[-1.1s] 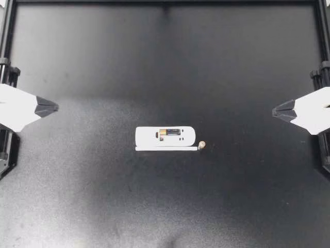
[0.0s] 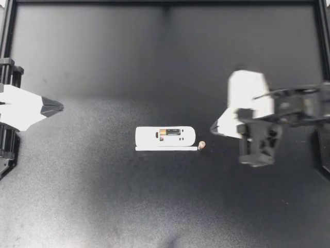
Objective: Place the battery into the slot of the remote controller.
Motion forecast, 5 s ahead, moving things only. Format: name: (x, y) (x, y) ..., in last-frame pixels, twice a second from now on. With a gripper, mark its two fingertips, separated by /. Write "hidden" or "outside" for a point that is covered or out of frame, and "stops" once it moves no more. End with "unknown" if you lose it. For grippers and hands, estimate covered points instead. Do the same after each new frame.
black and copper battery: (201, 146) (201, 146) (201, 146) (201, 146) (197, 144) (189, 142) (182, 139) (178, 136) (176, 136) (173, 137) (172, 137)
robot's left gripper: (56, 108)/(56, 108) (57, 109)/(57, 109) (57, 110)/(57, 110) (58, 110)/(58, 110) (58, 111)/(58, 111) (65, 114)/(65, 114) (112, 116)/(112, 116) (140, 124)/(140, 124) (143, 127)/(143, 127) stops
robot's right gripper: (220, 126)/(220, 126) (210, 140)/(211, 124) (207, 146)/(208, 125) (206, 148)/(208, 127) (207, 145)/(207, 131) (204, 142)/(204, 134) (191, 138)/(191, 129) (186, 134)/(187, 126) (185, 134)/(185, 126) stops

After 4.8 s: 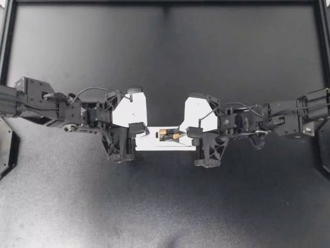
robot's left gripper: (144, 128)/(144, 128) (143, 128)/(143, 128) (143, 128)/(143, 128) (143, 128)/(143, 128) (143, 128)/(143, 128) (143, 128)/(143, 128) (143, 128)/(143, 128) (165, 129)/(165, 129) (175, 131)/(175, 131) (169, 128)/(169, 128) (150, 123)/(150, 123)
robot's right gripper: (183, 135)/(183, 127) (181, 141)/(183, 120) (186, 126)/(192, 120) (194, 129)/(196, 129) (191, 130)/(193, 130) (186, 130)/(187, 130) (186, 132)/(188, 131) (197, 128)/(198, 127) (201, 128)/(202, 127) (197, 124)/(198, 123) (192, 123)/(192, 120)

